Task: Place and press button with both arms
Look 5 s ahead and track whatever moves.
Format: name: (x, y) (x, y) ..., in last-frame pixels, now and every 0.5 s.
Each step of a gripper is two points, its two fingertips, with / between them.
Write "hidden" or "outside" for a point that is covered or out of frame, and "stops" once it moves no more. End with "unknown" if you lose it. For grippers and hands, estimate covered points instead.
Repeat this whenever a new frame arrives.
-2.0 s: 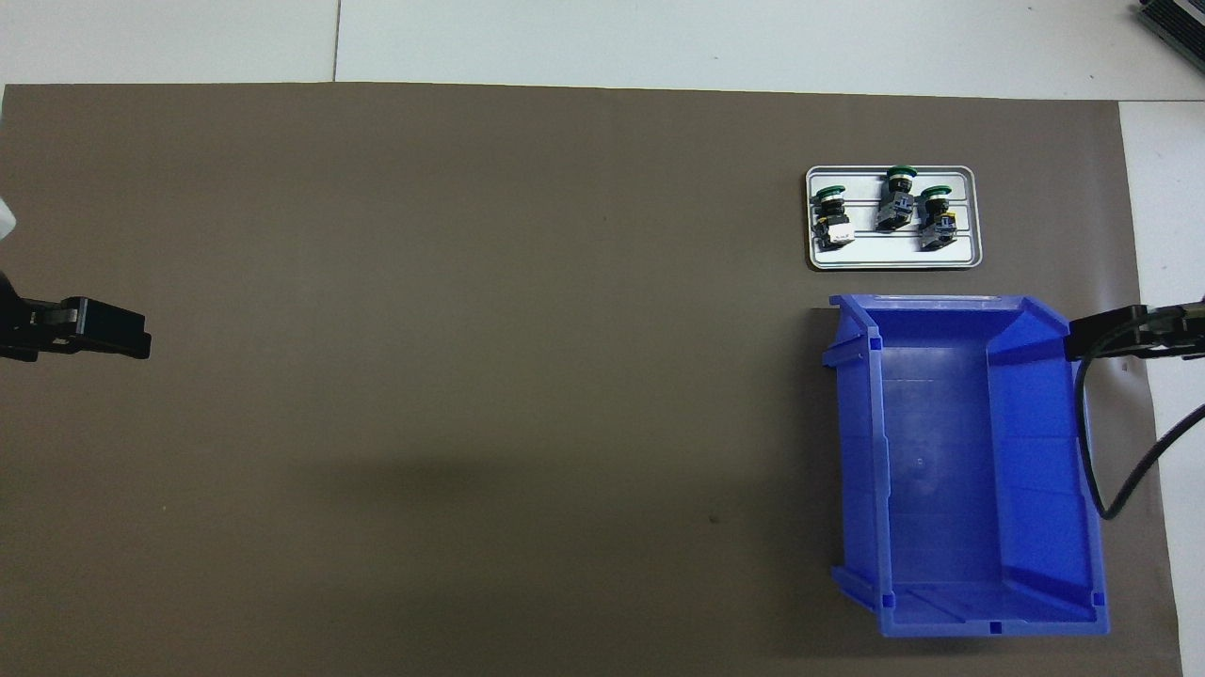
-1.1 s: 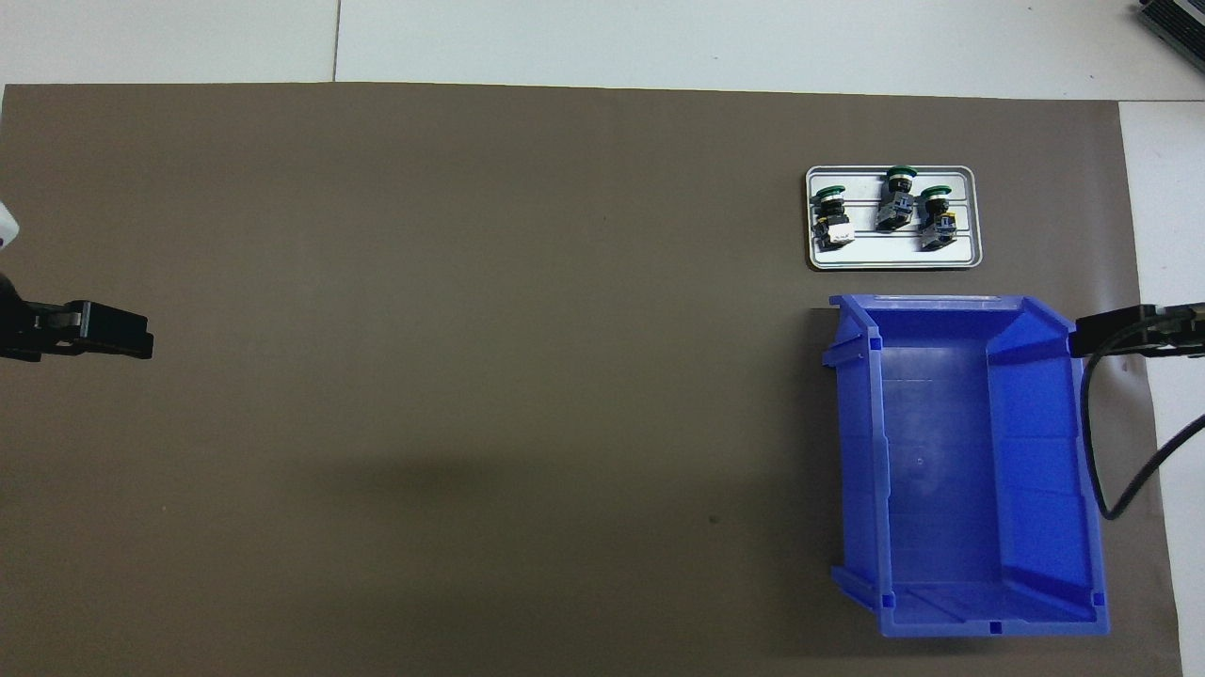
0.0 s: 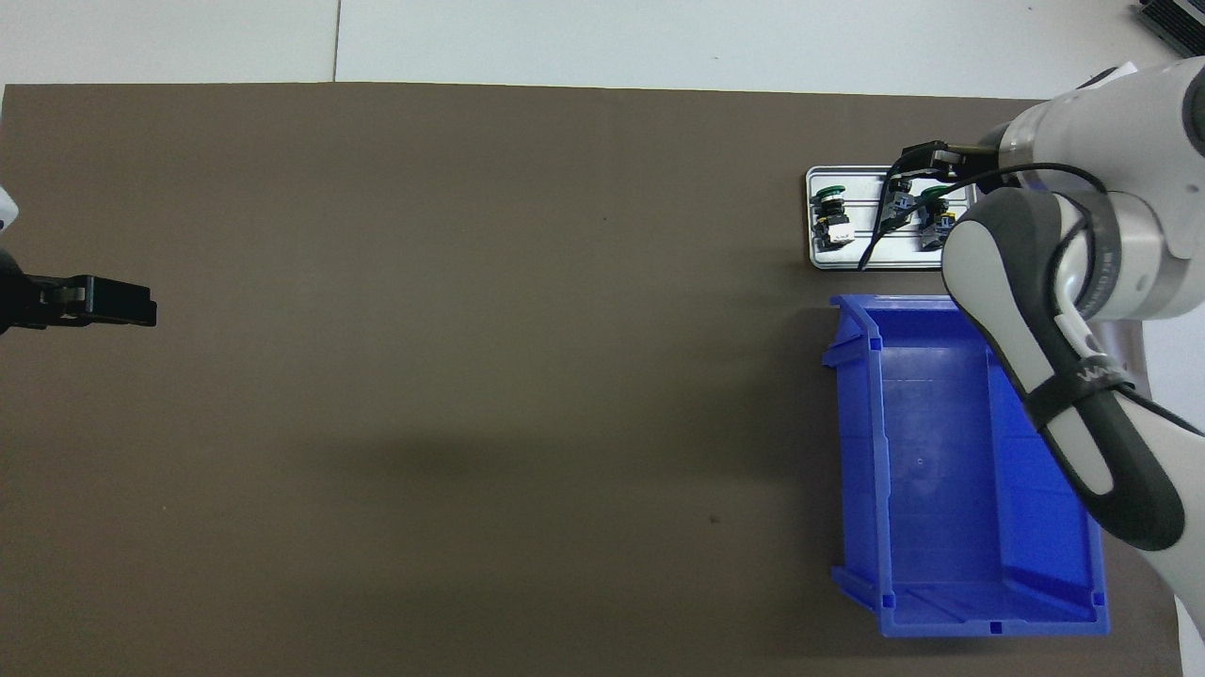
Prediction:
green-capped push button: (896, 199) (896, 199) (896, 199) (896, 199) (896, 199) (903, 194) hidden (674, 269) hidden hidden hidden
robot's left gripper: (144, 312)/(39, 315) (153, 319)/(51, 322) (155, 321)/(54, 325) (153, 318)/(52, 322) (153, 315)/(52, 319) (153, 315)/(52, 319) (153, 315)/(52, 319) (154, 315)/(53, 319) (159, 313)/(58, 316) (168, 313)/(66, 315) (194, 315)/(94, 313)
robot's right gripper: (982, 182)/(908, 171) (928, 195)/(867, 182) (917, 198)/(865, 187) (902, 198)/(876, 192) (899, 198)/(878, 194) (920, 194)/(897, 189) (889, 200)/(864, 188) (687, 282)/(672, 260) (537, 392)/(531, 368) (526, 367)/(522, 344) (531, 374)/(527, 345)

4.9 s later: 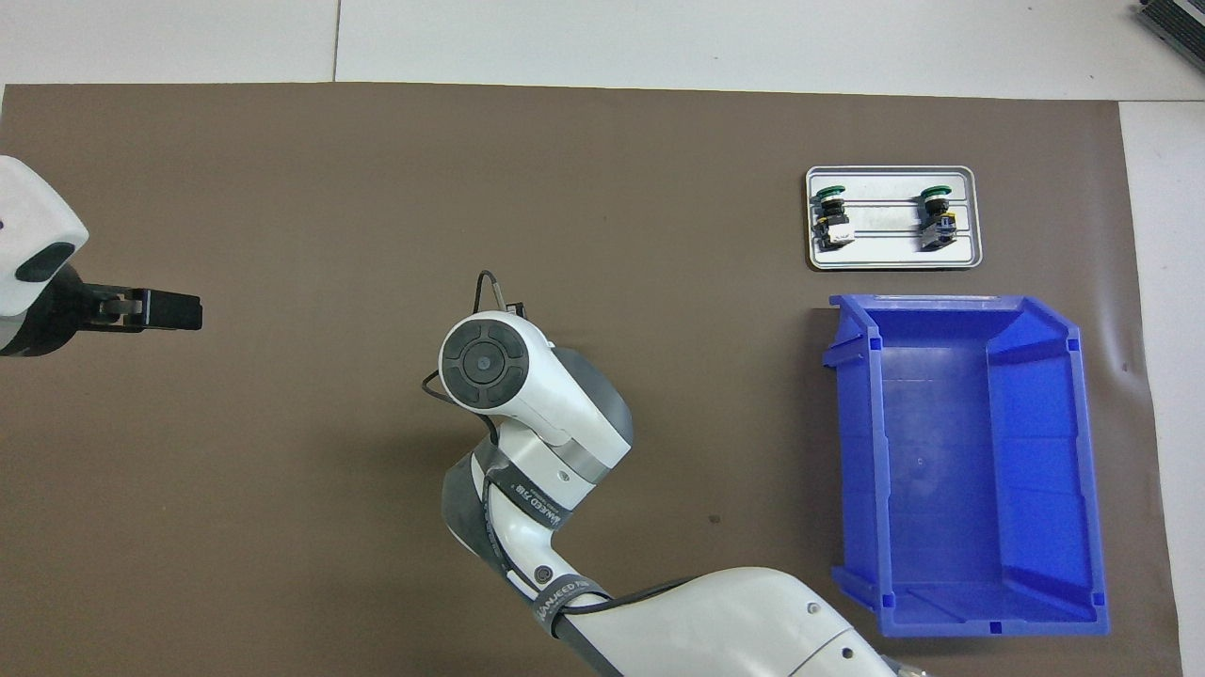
robot's left gripper: (189, 314)/(88, 313) (218, 312)/(118, 306) (309, 296)/(218, 277) (446, 293)/(381, 250) (507, 348)/(467, 291) (543, 362)/(518, 305) (546, 364)/(524, 311) (554, 368)/(536, 320) (552, 370)/(536, 329) stops
robot's right gripper: (530, 371)/(527, 349) (548, 382)/(534, 318) (678, 327)/(641, 257) (940, 289)/(869, 230) (1127, 322)/(1035, 284) (1155, 344)/(1057, 311) (1170, 351)/(1069, 328) stops

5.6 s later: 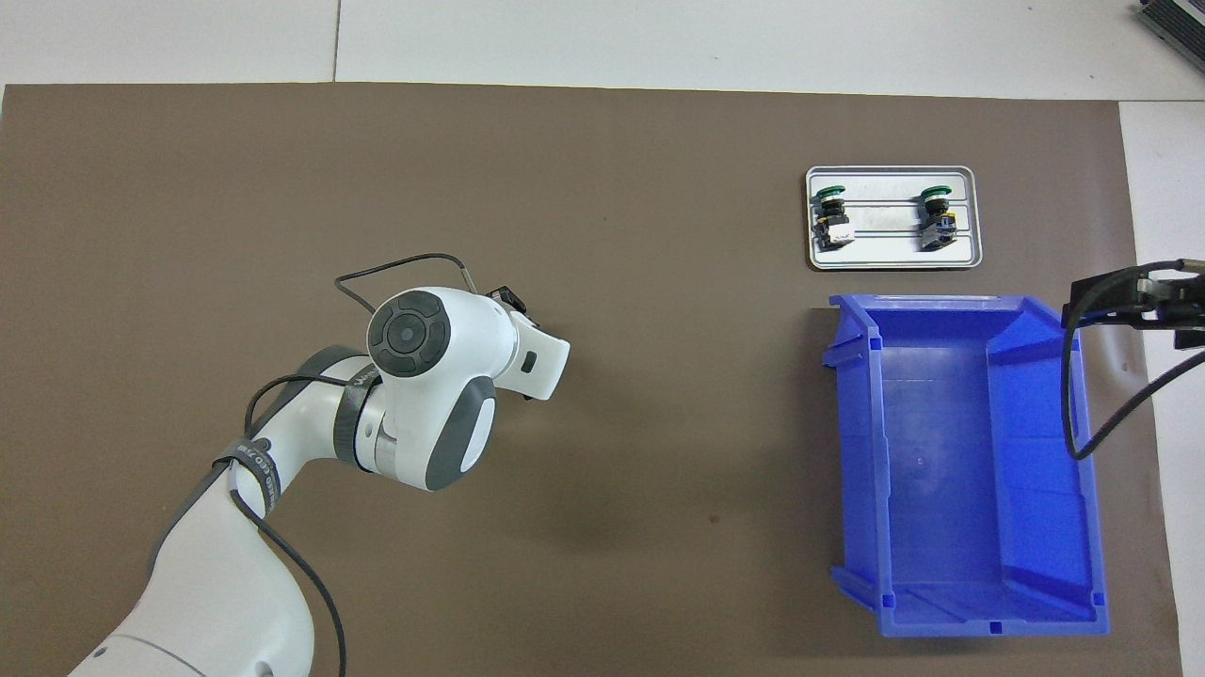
green-capped push button: hidden hidden (520, 311) (473, 292) (440, 291) (374, 304) (349, 335) (344, 349) (372, 342) (412, 335) (447, 334)
robot's left gripper: (546, 354)/(535, 328) (536, 325)/(523, 299) (520, 301)/(505, 276) (479, 288)/(467, 262) (441, 305)/(432, 278) (380, 317)/(374, 289) (360, 345)/(353, 317) (354, 367)/(348, 339) (374, 355)/(367, 326) (429, 342)/(421, 313) (467, 342)/(459, 313)
robot's right gripper: (1178, 336)/(1072, 317) (1178, 336)/(1072, 317) (1178, 337)/(1072, 317) (1177, 338)/(1071, 317) (1173, 349)/(1067, 327) (1162, 348)/(1056, 327) (1154, 347)/(1047, 328) (1192, 350)/(1085, 329) (1196, 334)/(1088, 316) (1178, 330)/(1072, 312) (1178, 330)/(1072, 312)

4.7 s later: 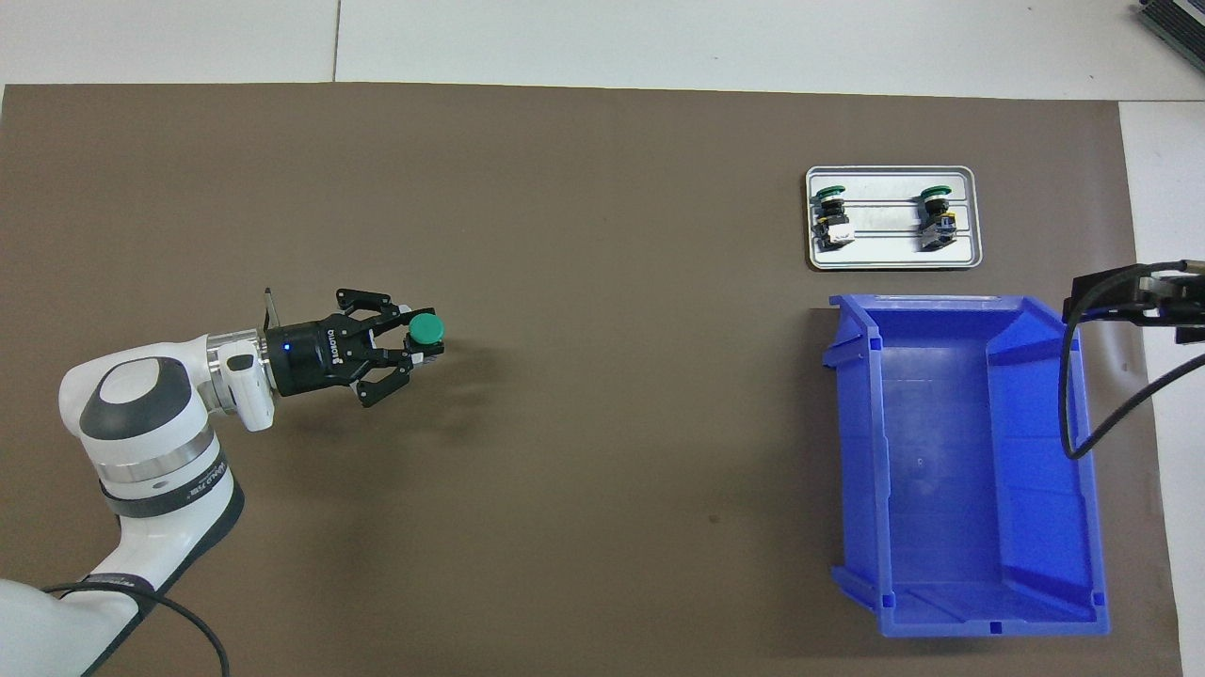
green-capped push button: (427, 333) (458, 335) (479, 342) (489, 346) (490, 347) (491, 348) (491, 348) (490, 348) (485, 345) stops
robot's left gripper: (439, 341)/(431, 312) (472, 341)/(464, 313) (490, 350)/(483, 322) (503, 351)/(495, 323) (508, 355)/(500, 326) (505, 355)/(497, 326) (503, 354)/(495, 326) (502, 354)/(495, 326) (497, 363)/(484, 318) (482, 356)/(468, 310) (468, 335)/(457, 293)

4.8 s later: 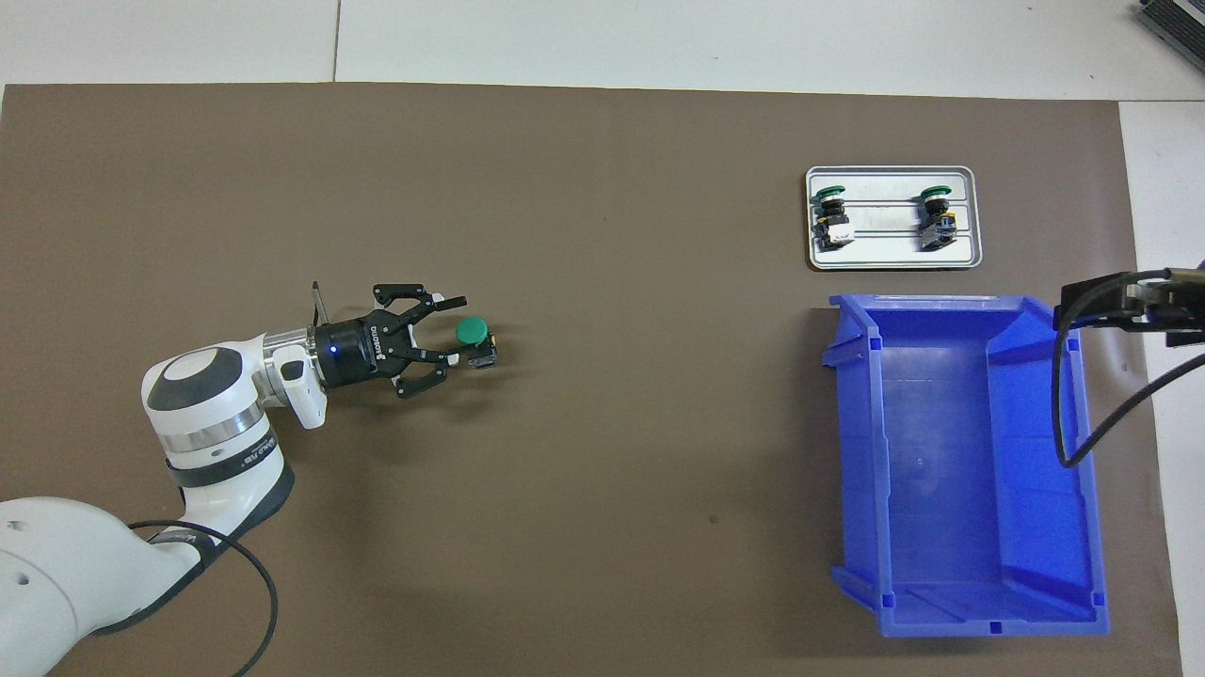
robot's left gripper: (476, 344)/(464, 301) (455, 322)/(447, 280) (434, 291)/(429, 249) (382, 264)/(374, 223) (334, 289)/(315, 246) (316, 317)/(265, 277) (344, 338)/(267, 326) (411, 342)/(376, 340) (442, 333)/(441, 333) (461, 329)/(461, 329) (480, 339)/(479, 339)

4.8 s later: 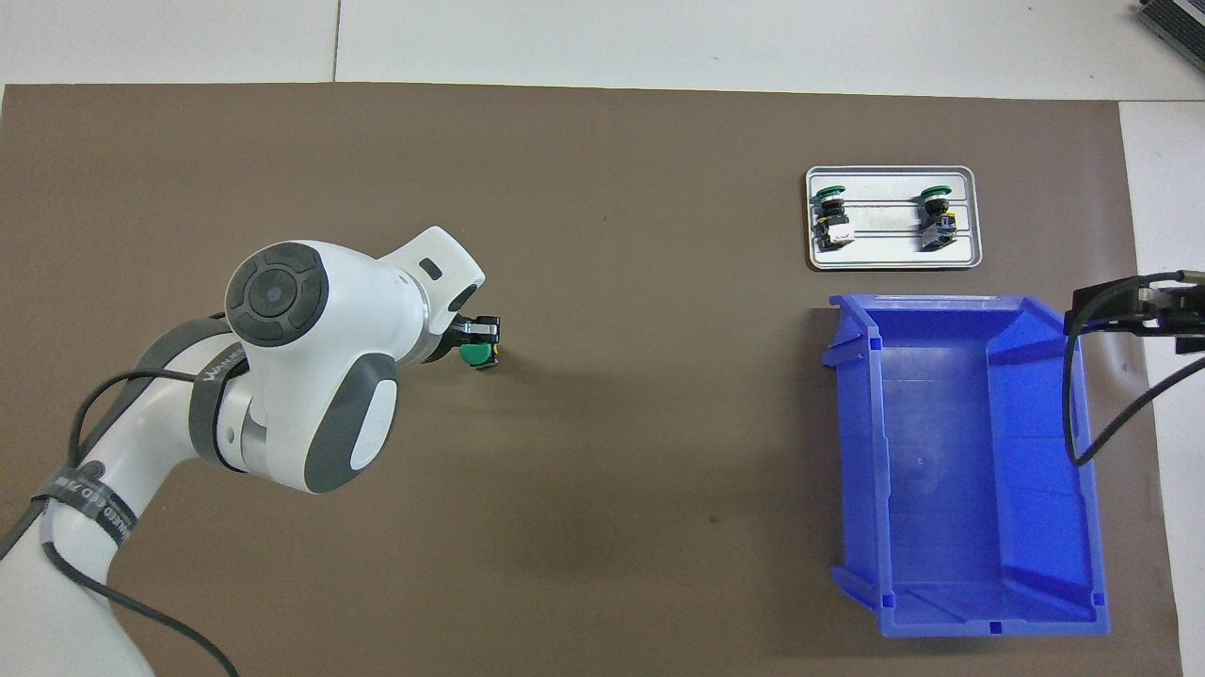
robot's left gripper: (476, 335)/(476, 335) (478, 343)/(478, 343) (477, 345)/(477, 345) (478, 340)/(477, 340) (467, 342)/(466, 342) (438, 306)/(437, 306) (297, 252)/(286, 252) (175, 268)/(99, 266) (181, 292)/(75, 290) (200, 304)/(99, 304) (204, 318)/(104, 318)
robot's right gripper: (1178, 341)/(1073, 324) (1177, 342)/(1072, 325) (1177, 342)/(1072, 325) (1177, 342)/(1072, 325) (1177, 342)/(1072, 325) (1176, 342)/(1072, 325) (1083, 326)/(983, 314) (813, 311)/(721, 304) (598, 329)/(517, 322) (506, 346)/(434, 344) (506, 332)/(436, 337)

